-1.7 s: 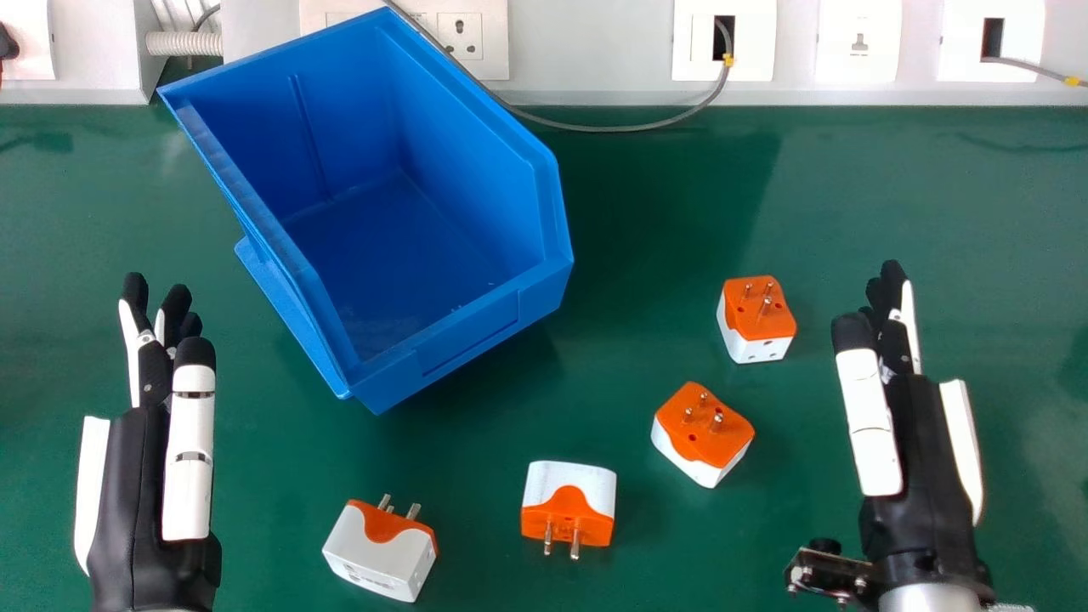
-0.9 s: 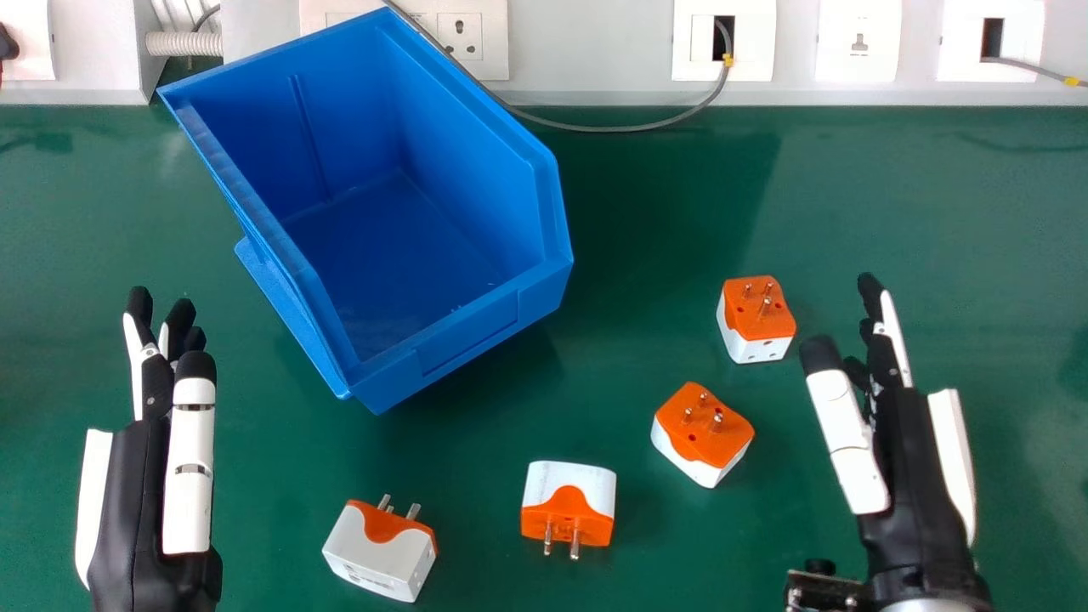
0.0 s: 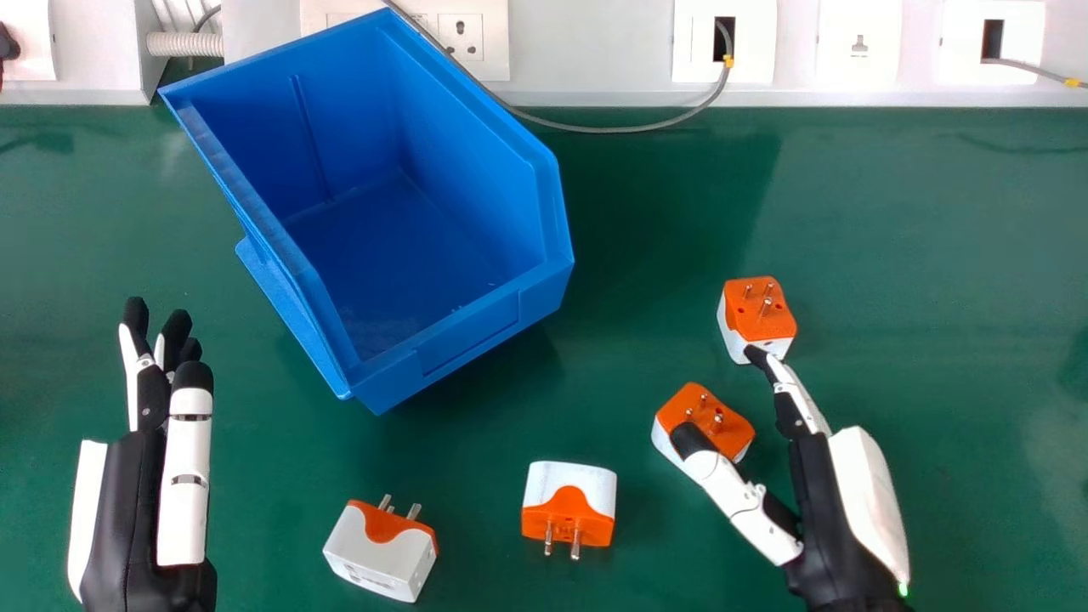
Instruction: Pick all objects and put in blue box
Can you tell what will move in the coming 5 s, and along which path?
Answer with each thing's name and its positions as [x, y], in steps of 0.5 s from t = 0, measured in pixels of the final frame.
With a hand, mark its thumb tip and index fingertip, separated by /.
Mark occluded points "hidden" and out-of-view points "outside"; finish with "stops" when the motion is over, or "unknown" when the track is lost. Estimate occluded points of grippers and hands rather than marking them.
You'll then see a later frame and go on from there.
white and orange plug adapter: [702, 433] [702, 433] [702, 433] [704, 436] [709, 438] [718, 440] [724, 434] [669, 383] [551, 311] [436, 231] [416, 187]
right robot hand: [683, 433]/[751, 352] [655, 444]/[747, 349] [640, 460]/[731, 359] [648, 473]/[720, 373] [663, 477]/[718, 385] [680, 479]/[720, 398] [691, 476]/[731, 392] [642, 435]/[686, 329] [531, 367]/[566, 248] [424, 284]/[440, 170] [403, 231]/[408, 134]

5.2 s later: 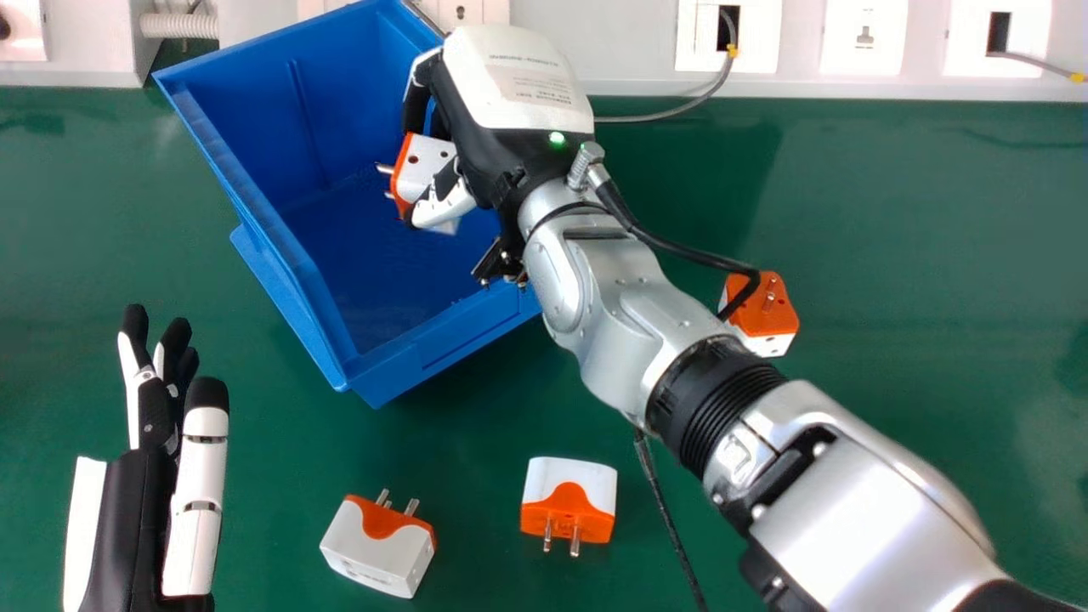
white and orange plug adapter: [425, 179] [357, 217] [317, 242] stops
white and orange plug adapter: [568, 505] [568, 505] [568, 505] [568, 505] [568, 505] [568, 505] [567, 502] [565, 490] [567, 487] [577, 474] [526, 378]
left robot hand: [207, 386]/[134, 311] [215, 384]/[142, 311] [219, 380]/[147, 310] [219, 374]/[149, 306] [221, 372]/[151, 305] [222, 373]/[150, 305] [225, 367]/[151, 299] [226, 365]/[151, 295] stops
right robot hand: [410, 218]/[413, 127] [399, 214]/[401, 118] [412, 270]/[419, 151] [459, 414]/[481, 248] [506, 531]/[536, 343] [536, 582]/[560, 414] [546, 573]/[559, 426] [544, 558]/[547, 423] [547, 555]/[548, 433] [553, 547]/[563, 424] [505, 452]/[515, 326]

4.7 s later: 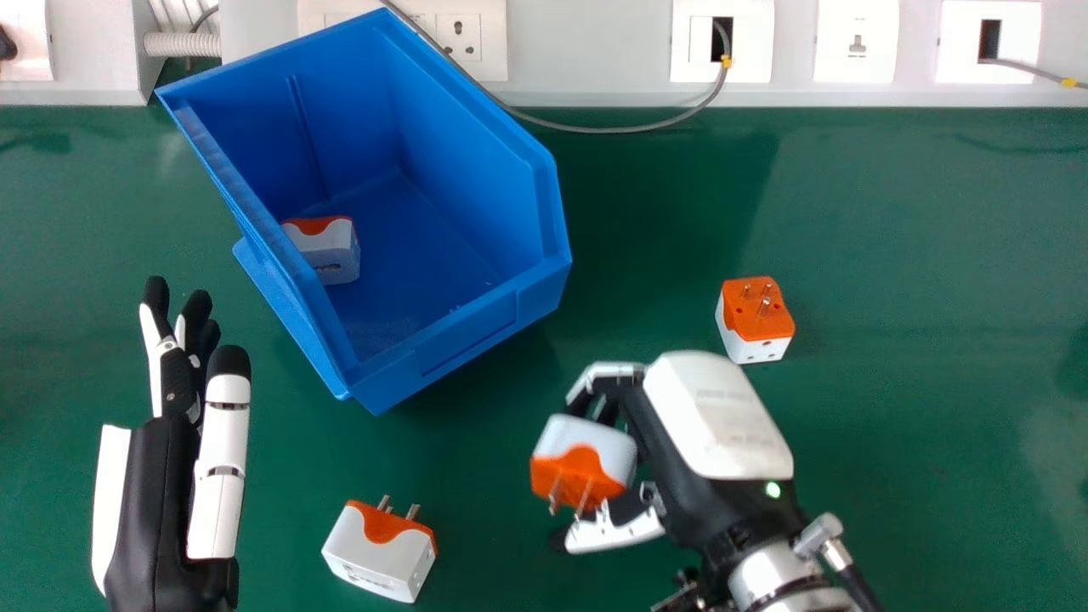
white and orange plug adapter: [581, 464] [489, 320] [397, 177] [337, 131] [392, 253] [372, 301] stops
left robot hand: [229, 354]/[156, 284] [227, 361]/[156, 292] [225, 368]/[155, 299] [226, 373]/[150, 303] [225, 375]/[145, 306] [231, 368]/[154, 297] [229, 363]/[152, 296] [221, 354]/[147, 287] stops
right robot hand: [556, 541]/[569, 413] [471, 393]/[478, 268] [386, 245]/[387, 123] [337, 176]/[332, 59] [381, 188]/[370, 82] [372, 203]/[336, 3] [345, 212]/[346, 11] [442, 310]/[475, 81] [609, 366]/[679, 178] [708, 361]/[780, 213] [729, 367]/[789, 238]

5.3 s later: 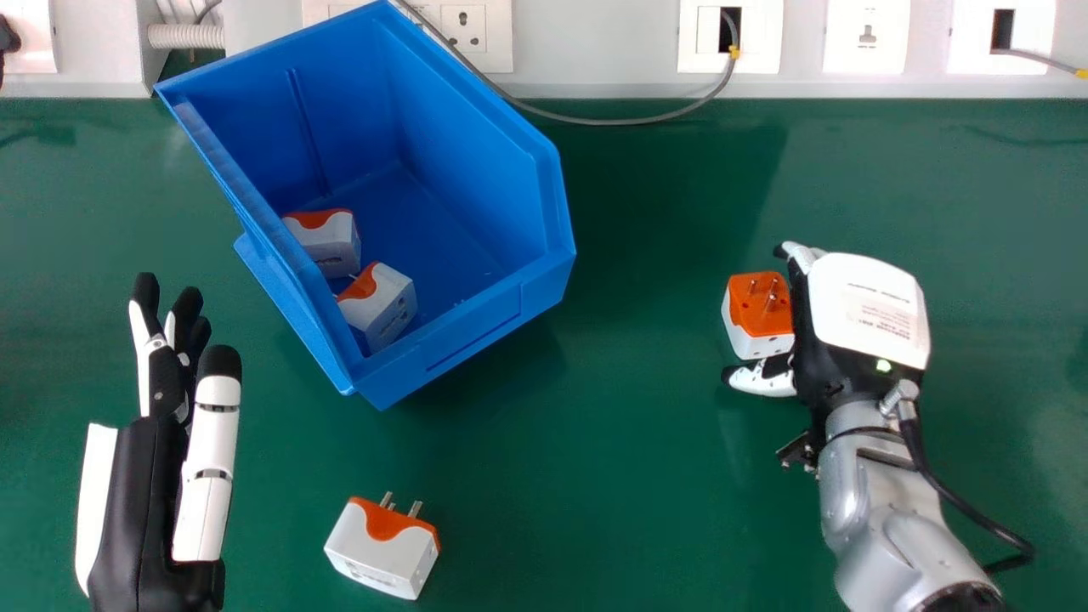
white and orange plug adapter: [758, 315] [755, 315] [753, 315] [753, 320] [760, 322] [758, 309] [734, 308] [622, 318] [474, 233] [433, 221] [392, 210]
left robot hand: [221, 354]/[146, 280] [218, 355]/[143, 282] [214, 357]/[139, 284] [206, 348]/[128, 275] [209, 345]/[131, 272] [215, 344]/[137, 272] [221, 348]/[143, 282] [231, 345]/[150, 275] [238, 350]/[156, 280] [242, 363]/[158, 295] [246, 376]/[160, 310]
right robot hand: [726, 374]/[779, 252] [716, 371]/[760, 250] [714, 369]/[755, 247] [716, 372]/[738, 275] [718, 370]/[745, 280] [712, 357]/[746, 268] [682, 360]/[726, 257] [569, 386]/[612, 248] [428, 308]/[454, 165] [399, 295]/[408, 163] [370, 281]/[363, 162]

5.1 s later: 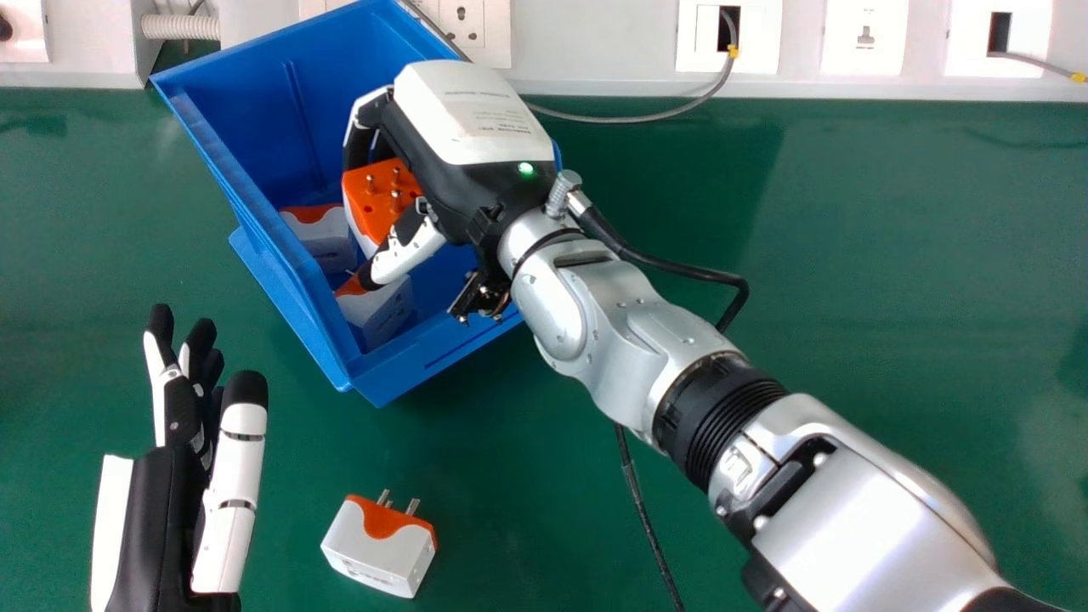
white and orange plug adapter: [384, 207] [376, 231] [385, 229] [414, 229] [416, 229] [415, 235] stops
left robot hand: [247, 379]/[160, 313] [248, 374]/[161, 311] [257, 367]/[168, 301] [258, 364]/[167, 298] [250, 360]/[162, 294] [234, 360]/[147, 295] [219, 354]/[134, 289] [202, 360]/[114, 297] [189, 369]/[97, 304] [188, 374]/[94, 312] [187, 379]/[92, 320]
right robot hand: [364, 279]/[354, 162] [361, 296]/[345, 180] [356, 290]/[327, 151] [358, 286]/[322, 112] [378, 316]/[338, 125] [455, 509]/[404, 300] [484, 610]/[393, 459] [433, 610]/[280, 520] [413, 610]/[241, 525] [422, 610]/[266, 530] [431, 610]/[291, 534]

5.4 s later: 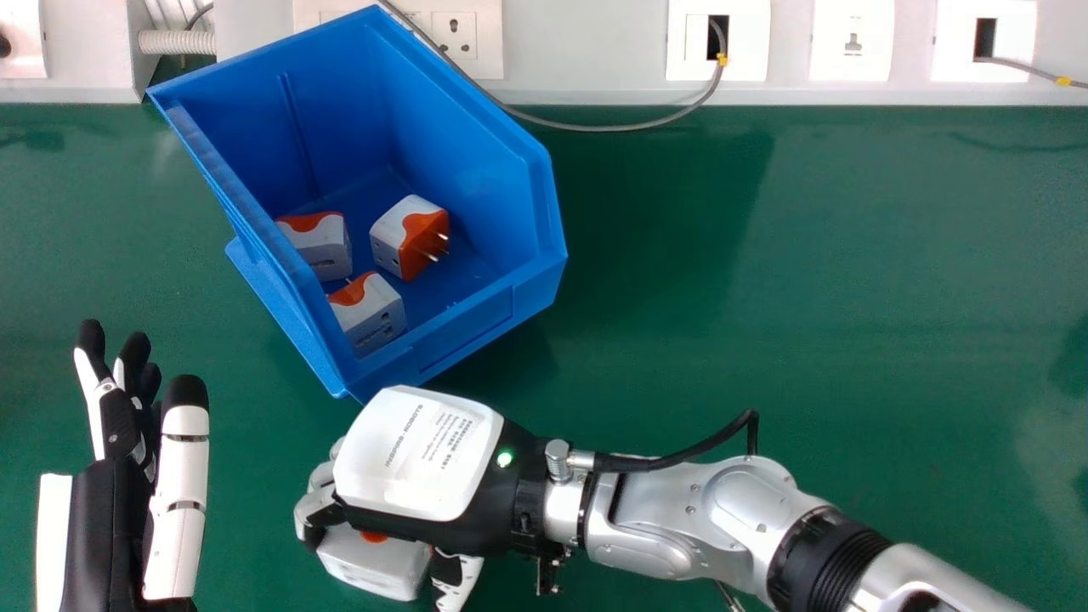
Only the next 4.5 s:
white and orange plug adapter: [415, 238] [415, 238] [415, 238] [414, 236] [414, 233] [414, 231] [417, 231] [432, 237] [456, 248] [461, 250]
white and orange plug adapter: [376, 549] [399, 542] [422, 535] [431, 444] [431, 297] [420, 180] [368, 178] [365, 190] [395, 212] [401, 216]
left robot hand: [187, 382]/[90, 326] [186, 376]/[93, 319] [184, 370]/[96, 312] [189, 368]/[102, 308] [198, 368]/[111, 306] [208, 371]/[120, 307] [221, 382]/[131, 318] [232, 377]/[144, 313] [241, 363]/[157, 296] [242, 344]/[160, 276]
right robot hand: [439, 610]/[311, 537] [441, 610]/[332, 527] [443, 610]/[354, 516] [438, 523]/[365, 419] [429, 377]/[370, 265] [411, 259]/[364, 142] [357, 256]/[313, 145] [340, 251]/[301, 108] [349, 244]/[317, 45] [414, 276]/[412, 55]

